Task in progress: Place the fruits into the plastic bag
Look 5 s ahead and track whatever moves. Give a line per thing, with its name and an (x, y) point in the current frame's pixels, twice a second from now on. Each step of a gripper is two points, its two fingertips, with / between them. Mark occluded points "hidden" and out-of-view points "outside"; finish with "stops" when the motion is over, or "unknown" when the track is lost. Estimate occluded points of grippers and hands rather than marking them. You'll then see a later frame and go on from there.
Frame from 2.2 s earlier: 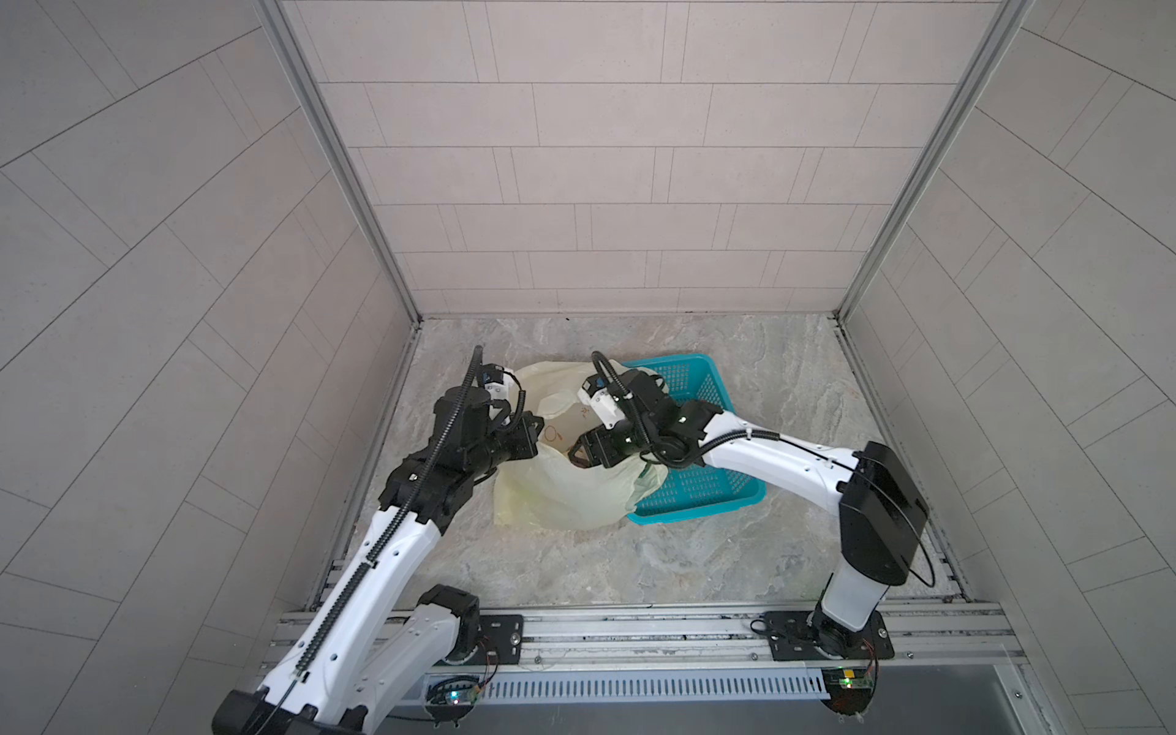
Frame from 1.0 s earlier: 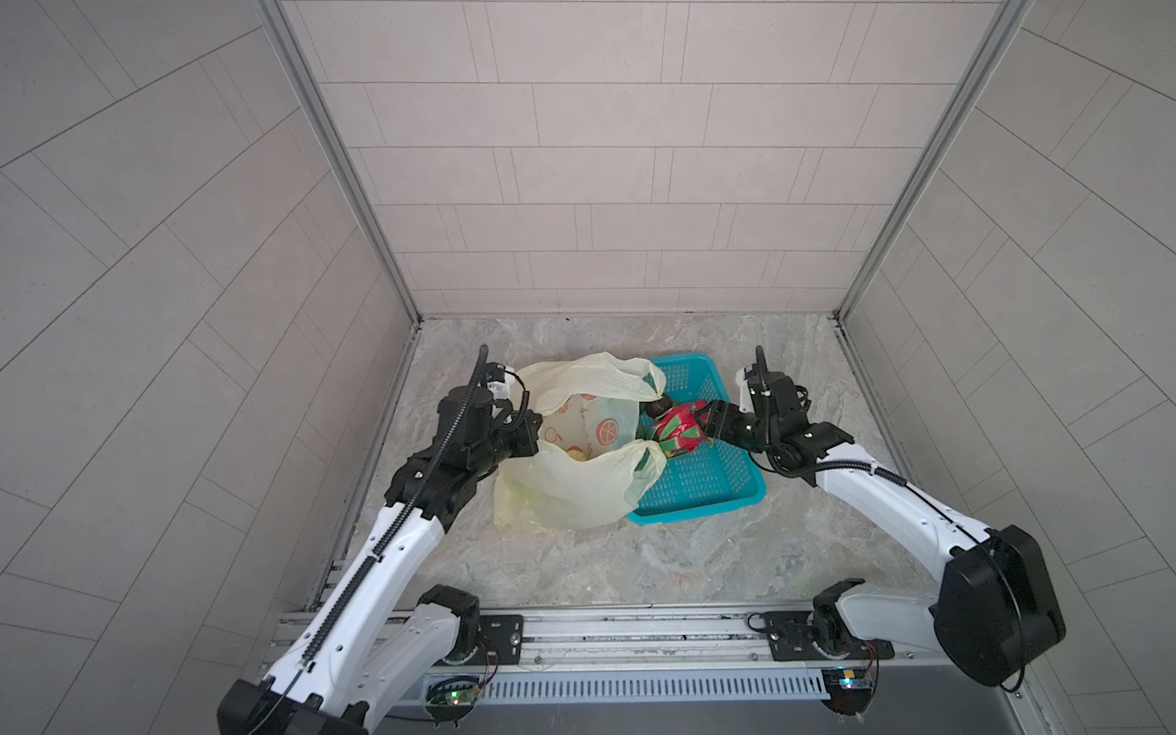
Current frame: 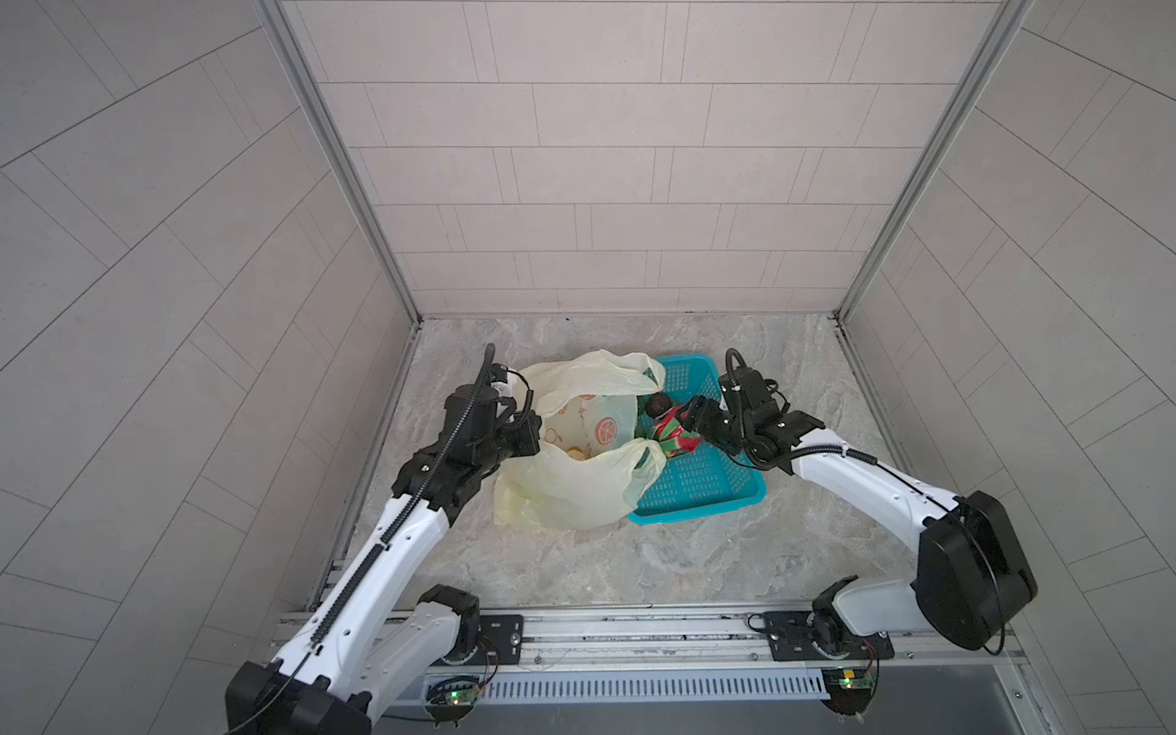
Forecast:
red dragon fruit: (678, 430) (676, 430) (676, 430) (677, 431) (675, 431) (681, 429) (721, 388) (633, 370) (596, 434) (584, 439) (581, 416)
right gripper: (684, 435)/(680, 408) (676, 441)/(669, 413) (673, 439)/(665, 413) (686, 432)/(673, 407) (684, 432)/(667, 407) (686, 432)/(670, 408) (711, 404)/(706, 376) (624, 403)/(613, 374) (594, 467)/(582, 445) (582, 468)/(569, 451) (574, 431)/(563, 410)

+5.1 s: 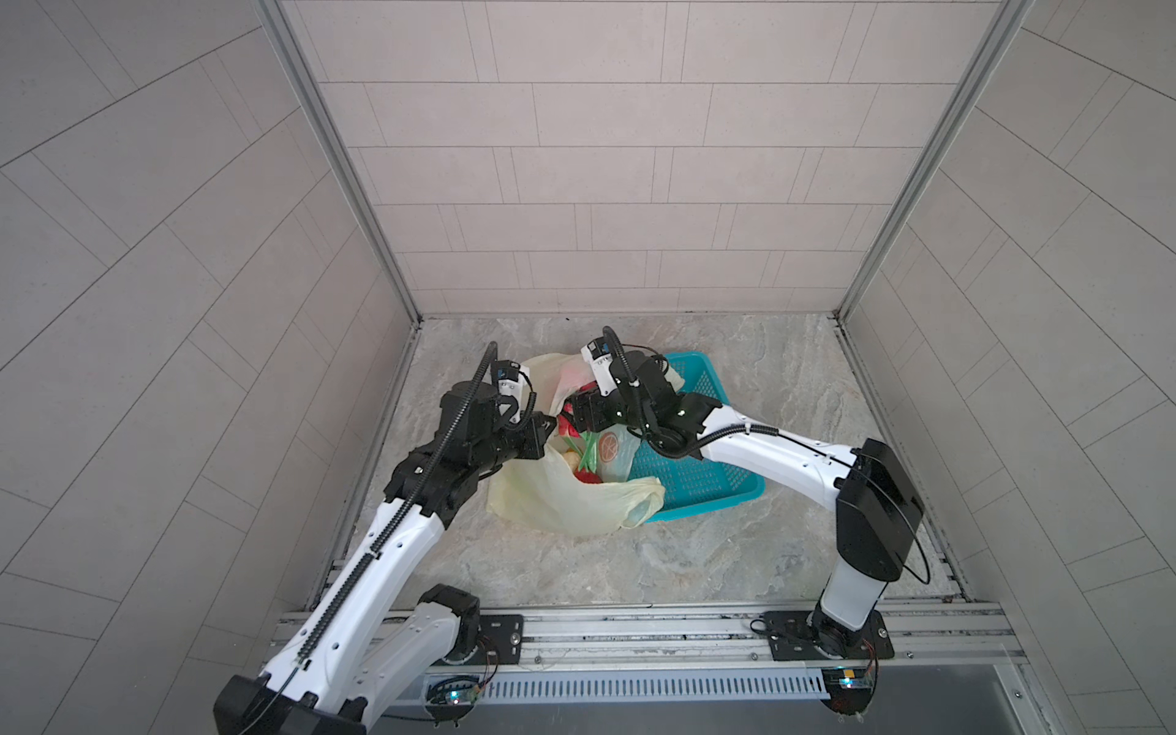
right gripper: (573, 426)/(562, 404) (571, 440)/(561, 420) (591, 430)/(579, 407) (631, 424)/(617, 403) (642, 431)/(630, 417) (647, 432)/(635, 418) (706, 383)/(692, 362) (684, 401)/(670, 383) (658, 420)/(642, 401) (656, 420)/(639, 401) (660, 410)/(641, 390)

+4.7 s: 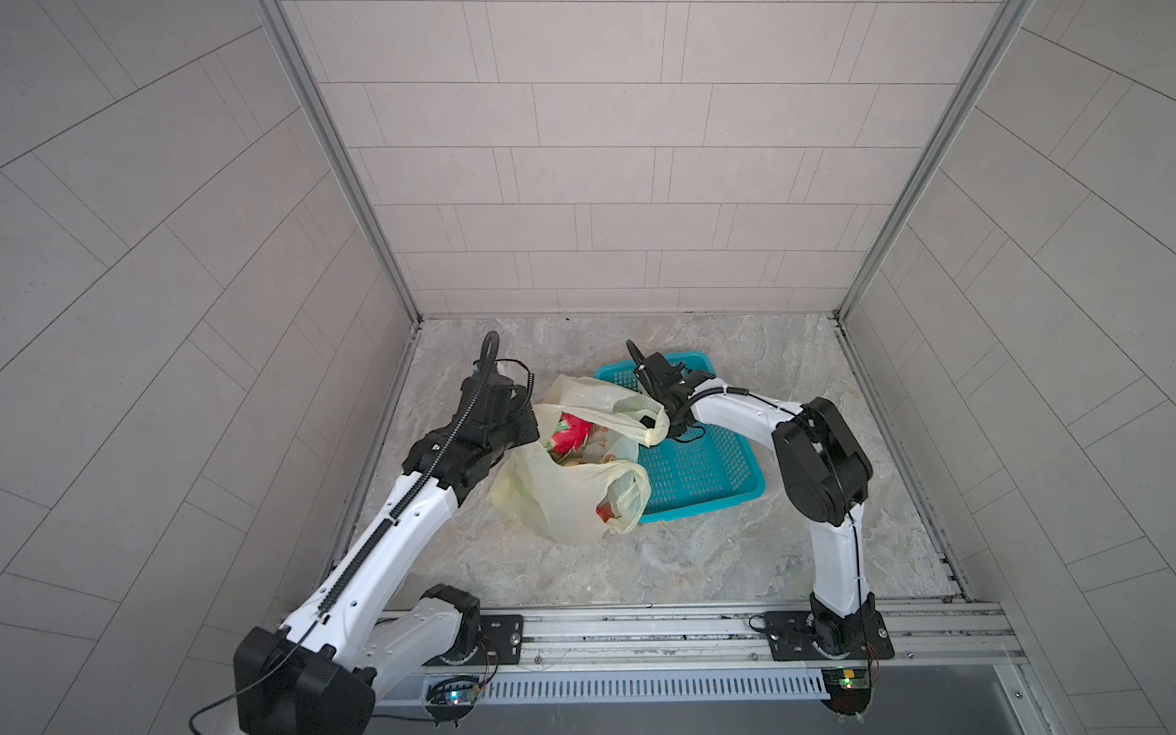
light green fruit: hidden (660, 375) (602, 422) (573, 453) (577, 465) hidden (606, 496) stops
right gripper: (658, 421)/(641, 402) (661, 403)/(641, 382) (602, 444)/(589, 422) (575, 469)/(563, 450) (582, 476)/(570, 460) (586, 458)/(578, 446) (658, 390)/(646, 372) (682, 391)/(673, 374) (658, 398)/(645, 382) (661, 402)/(648, 386) (666, 404)/(654, 386)

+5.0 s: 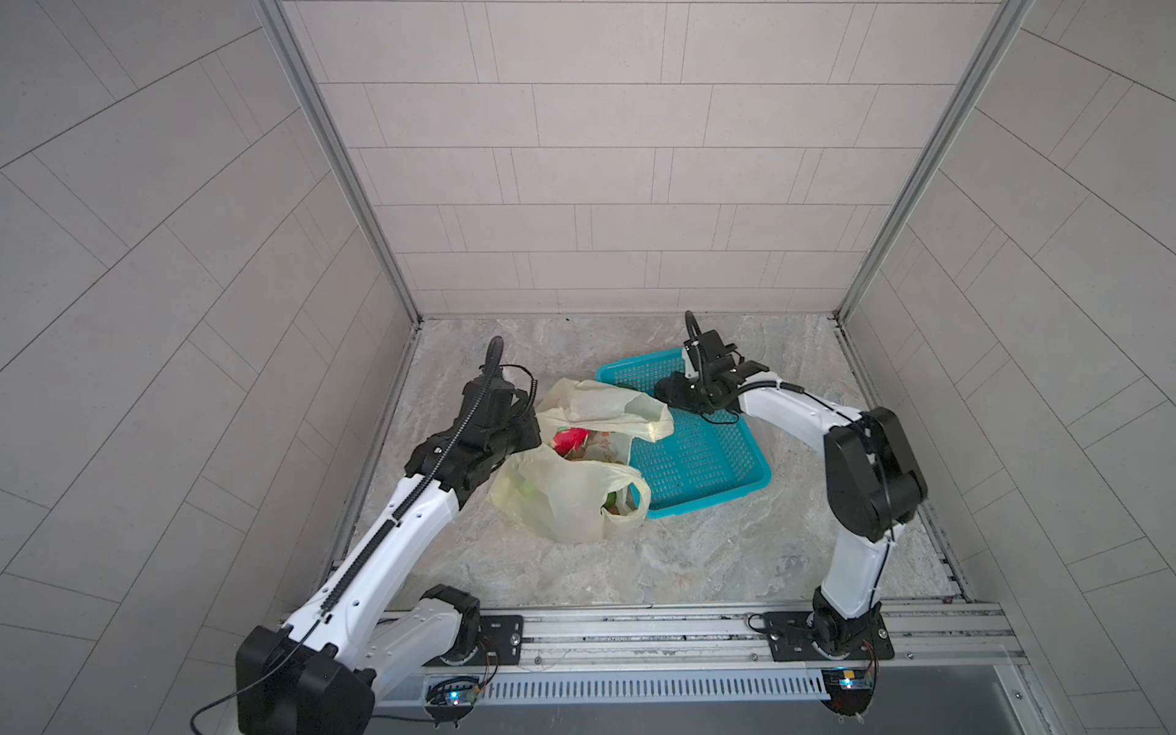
dark purple round fruit: (667, 390) (622, 407) (586, 439) (581, 467) (585, 458) (589, 455) stops
right gripper: (669, 402)/(656, 384) (624, 425)/(623, 406) (582, 459)/(584, 443) (575, 480)/(575, 461) (580, 469)/(571, 453) (609, 439)/(599, 423) (648, 402)/(639, 387) (718, 376)/(707, 355) (695, 383)/(683, 363) (663, 393)/(652, 373) (635, 400)/(623, 382)

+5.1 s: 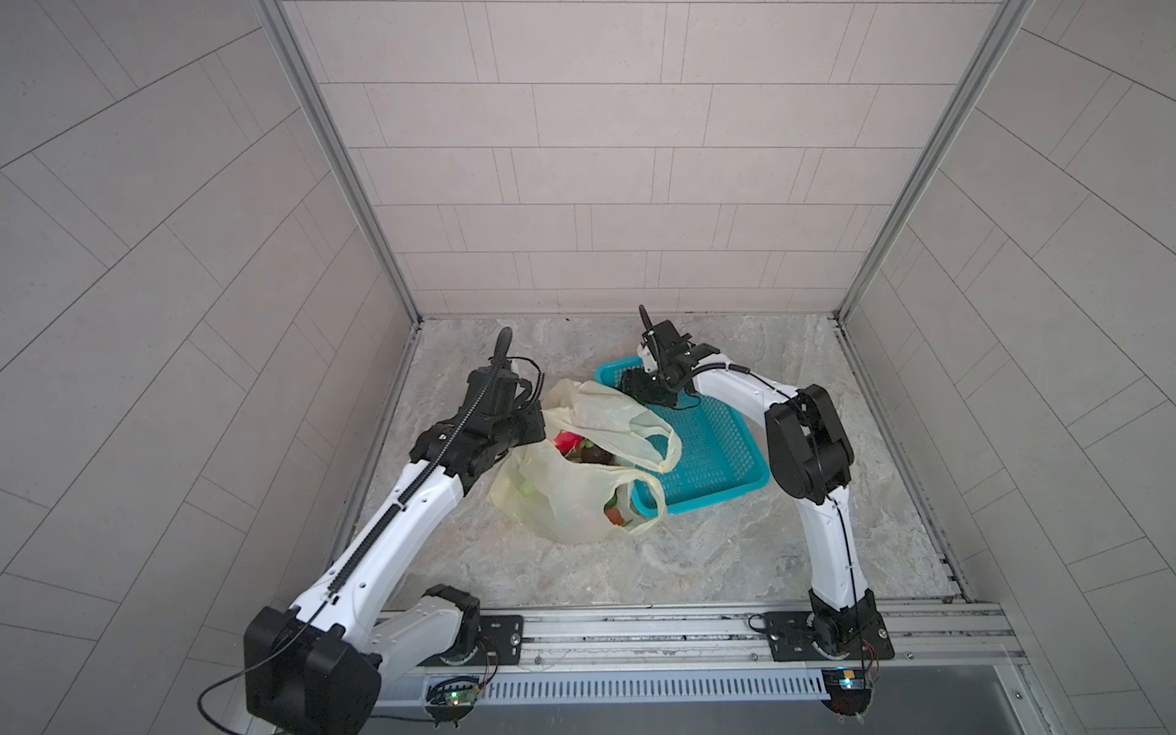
dark green avocado: (627, 393) (628, 390) (625, 382) (626, 382) (629, 382) (643, 383) (654, 385) (656, 386) (662, 387) (644, 358) (606, 444)
right gripper: (632, 399)/(619, 380) (630, 397)/(619, 377) (636, 393)/(625, 373) (631, 393)/(620, 373) (631, 392)/(619, 372) (644, 395)/(632, 376) (656, 397)/(643, 377) (658, 397)/(646, 377) (665, 399)/(655, 379) (641, 384)/(637, 362) (612, 465)/(608, 441)

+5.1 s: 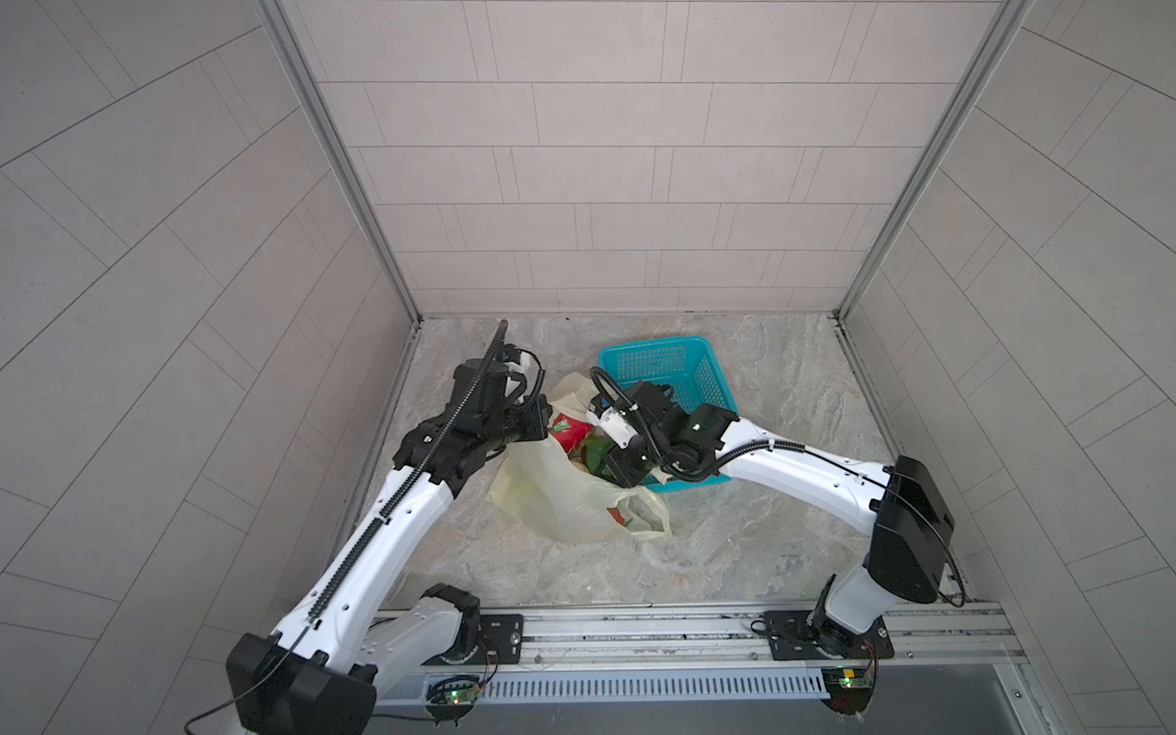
pale yellow plastic bag: (575, 465) (577, 461) (577, 461) (577, 461) (579, 461) (577, 463) (575, 463) (575, 459) (581, 437) (584, 437) (601, 435)
dark purple round fruit: hidden (595, 456) (595, 456) (595, 456) (595, 456) (595, 458) (591, 456) (569, 445) (555, 435) hidden hidden
dark green avocado: (601, 456) (596, 417) (592, 423) (590, 433) (590, 437) (588, 434) (588, 431) (583, 416) (579, 413) (585, 416) (590, 419)
right gripper: (608, 476)/(605, 452) (600, 433)/(586, 410) (603, 439)/(584, 423) (632, 448)/(623, 439) (662, 462)/(653, 450) (628, 477)/(620, 470) (621, 466)/(614, 460) (608, 428)/(602, 421) (600, 393)/(594, 386) (617, 392)/(612, 385) (650, 395)/(645, 388)

